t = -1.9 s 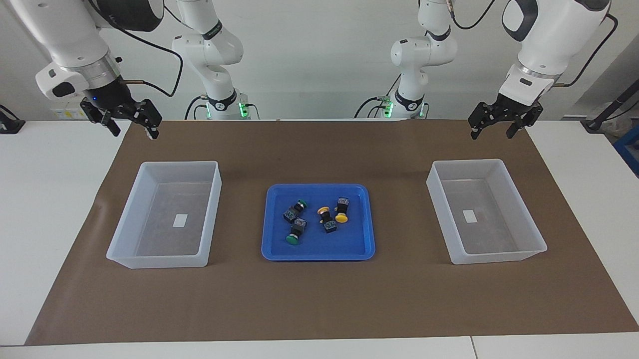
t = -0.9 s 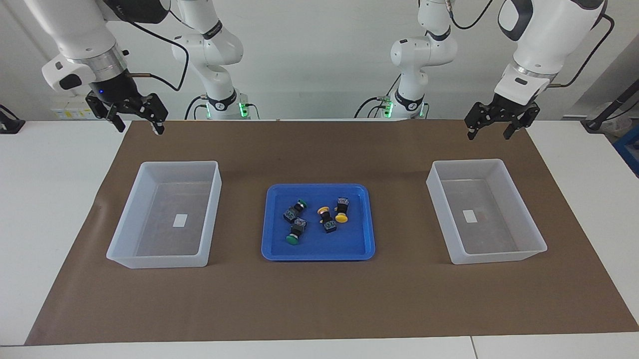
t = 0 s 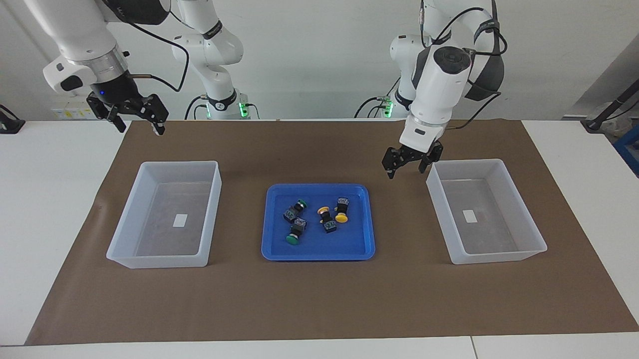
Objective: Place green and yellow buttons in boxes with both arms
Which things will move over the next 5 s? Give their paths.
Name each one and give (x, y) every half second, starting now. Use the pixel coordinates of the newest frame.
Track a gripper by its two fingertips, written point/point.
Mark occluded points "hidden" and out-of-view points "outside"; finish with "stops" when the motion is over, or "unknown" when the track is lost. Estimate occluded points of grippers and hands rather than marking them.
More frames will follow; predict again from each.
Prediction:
yellow button: (341, 210) (341, 210) (341, 210) (341, 210) (341, 210) (341, 210) (342, 211) (345, 212) (361, 217) (432, 214) (472, 211)
robot's left gripper: (391, 178)/(420, 173) (371, 189)/(398, 184) (343, 199)/(368, 192) (334, 208)/(358, 201) (329, 210)/(351, 206) (331, 213)/(349, 209) (335, 214)/(347, 212) (337, 215)/(348, 213) (357, 221)/(368, 218) (419, 215)/(431, 210) (480, 212)/(492, 209)
robot's right gripper: (125, 130)/(161, 132) (126, 130)/(162, 132) (125, 131)/(161, 133) (125, 131)/(161, 133) (126, 130)/(162, 133) (126, 130)/(162, 133) (127, 130)/(162, 133) (126, 132)/(161, 134) (148, 151)/(182, 155) (219, 202)/(250, 207) (276, 225)/(304, 228)

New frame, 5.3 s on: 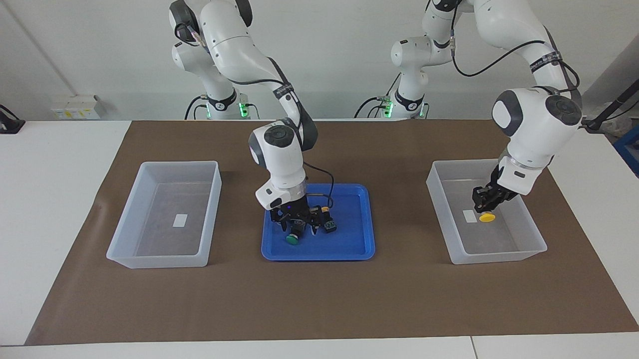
yellow button: (485, 209) (470, 212) (461, 219) stops
green button: (297, 231) (296, 231) (292, 229) (263, 212) (182, 205) (165, 212) (172, 216) stops
robot's left gripper: (479, 211)/(491, 208) (465, 214)/(476, 212) (456, 223)/(469, 220) (474, 215)/(501, 212) (431, 205)/(459, 201) (354, 208)/(380, 200) (317, 217)/(341, 210) (311, 217)/(333, 212) (318, 220)/(333, 216) (324, 223)/(335, 221) (327, 224)/(335, 222)
robot's right gripper: (286, 230)/(313, 233) (282, 232)/(309, 235) (289, 234)/(301, 235) (261, 216)/(274, 218) (173, 207)/(188, 208) (161, 215)/(174, 216) (165, 219)/(180, 220) (152, 214)/(181, 216) (139, 190)/(172, 192) (119, 147)/(155, 151) (112, 125)/(148, 130)

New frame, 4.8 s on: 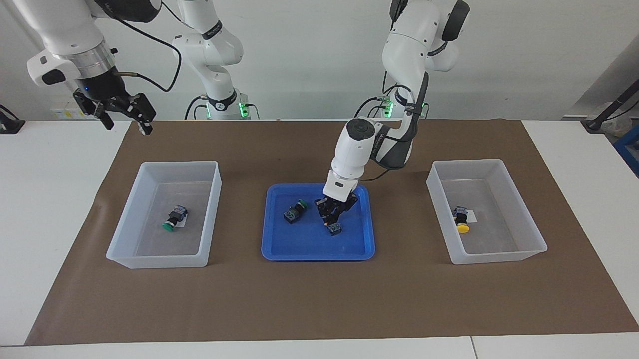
yellow button: (332, 221) (342, 225) (396, 229) (451, 220) (491, 214) (492, 213) (487, 215) (481, 216) stops
green button: (295, 211) (295, 211) (295, 211) (295, 211) (295, 211) (295, 211) (295, 211) (294, 211) (273, 204) (228, 195) (174, 196)
robot's left gripper: (325, 223)/(334, 221) (336, 226)/(345, 223) (385, 232)/(393, 227) (459, 216)/(469, 213) (485, 211)/(495, 210) (487, 210)/(497, 210) (481, 212)/(493, 212) (480, 210)/(505, 209) (500, 206)/(529, 205) (490, 204)/(520, 205) (471, 204)/(502, 203)
robot's right gripper: (112, 128)/(148, 132) (113, 125)/(149, 130) (121, 128)/(156, 133) (187, 169)/(218, 176) (261, 202)/(288, 211) (280, 209)/(305, 217) (283, 206)/(307, 215) (283, 205)/(303, 213) (287, 203)/(297, 207) (247, 190)/(258, 194) (153, 192)/(166, 193)

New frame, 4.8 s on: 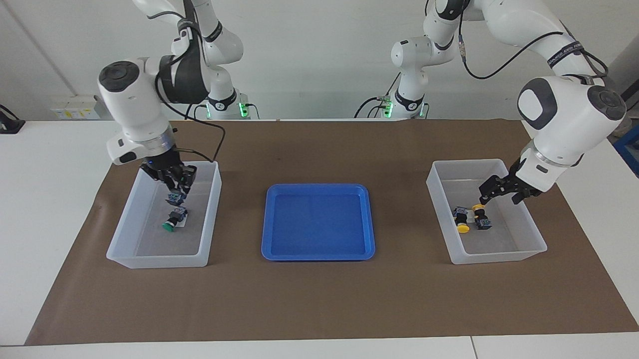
green button: (177, 193) (170, 199) (164, 204) stops
robot's left gripper: (484, 203)/(514, 202) (475, 192)/(505, 189) (482, 153)/(514, 151) (468, 156)/(499, 154) (467, 166)/(498, 165) (478, 158)/(509, 156) (478, 153)/(510, 151) (475, 157)/(507, 156) (477, 159)/(509, 157) (482, 156)/(515, 154) (482, 156)/(515, 154)
robot's right gripper: (175, 189)/(188, 191) (151, 201)/(163, 203) (161, 201)/(175, 202) (142, 197)/(173, 198) (117, 160)/(152, 163) (106, 125)/(141, 129) (111, 124)/(146, 127) (111, 123)/(146, 126) (116, 120)/(151, 124) stops

